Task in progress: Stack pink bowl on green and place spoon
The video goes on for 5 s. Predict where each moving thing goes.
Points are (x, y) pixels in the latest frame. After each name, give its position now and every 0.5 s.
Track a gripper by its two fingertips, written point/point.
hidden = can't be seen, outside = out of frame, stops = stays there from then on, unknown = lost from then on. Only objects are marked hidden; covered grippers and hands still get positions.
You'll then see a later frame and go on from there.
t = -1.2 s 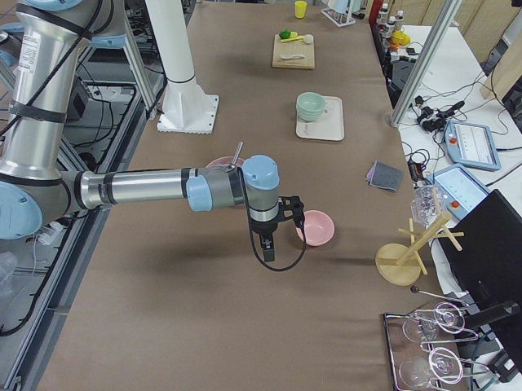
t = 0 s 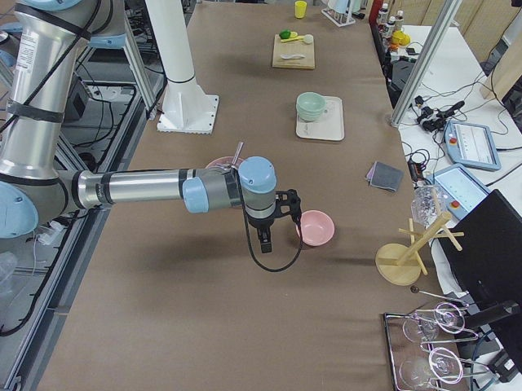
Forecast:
small pink bowl: (315, 227) (315, 227) (315, 227) (315, 227) (316, 221) (317, 189) (318, 140) (316, 106) (309, 97) (305, 92) (306, 93)
robot's left gripper: outside outside outside outside outside outside/(293, 3) (296, 23)/(298, 30) (297, 42)/(299, 51) (296, 45)/(299, 53) (296, 47)/(299, 55) (297, 52)/(300, 59)
robot's right gripper: (262, 222)/(266, 248) (274, 222)/(281, 247) (301, 222)/(305, 245) (311, 228)/(313, 247) (313, 233)/(313, 241) (318, 213)/(318, 214) (320, 148)/(319, 149) (311, 109)/(311, 110) (306, 103)/(305, 104) stops

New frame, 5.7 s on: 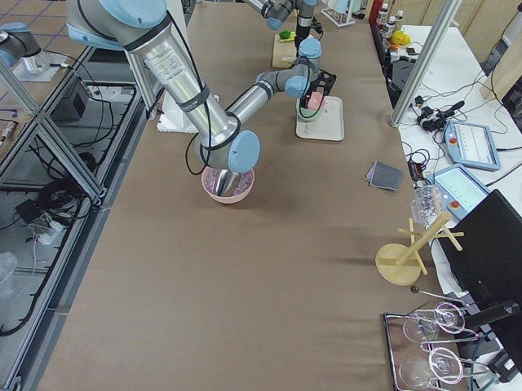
white spoon: (294, 59) (300, 62) (306, 68) (311, 80) (316, 92) (319, 100) stops
robot's left gripper: (297, 58)/(297, 58) (301, 60)/(301, 61) (315, 69)/(315, 70) (323, 84)/(323, 84) (318, 90)/(320, 91) (315, 82)/(321, 86) (304, 48)/(305, 55) (299, 9)/(294, 17) outside/(285, 7) stops
robot's right gripper: (313, 93)/(306, 108) (316, 98)/(308, 114) (320, 124)/(313, 142) (319, 146)/(313, 166) (318, 153)/(313, 173) (319, 158)/(314, 179) (317, 194)/(318, 217) (310, 219)/(315, 244) (305, 225)/(311, 250) stops

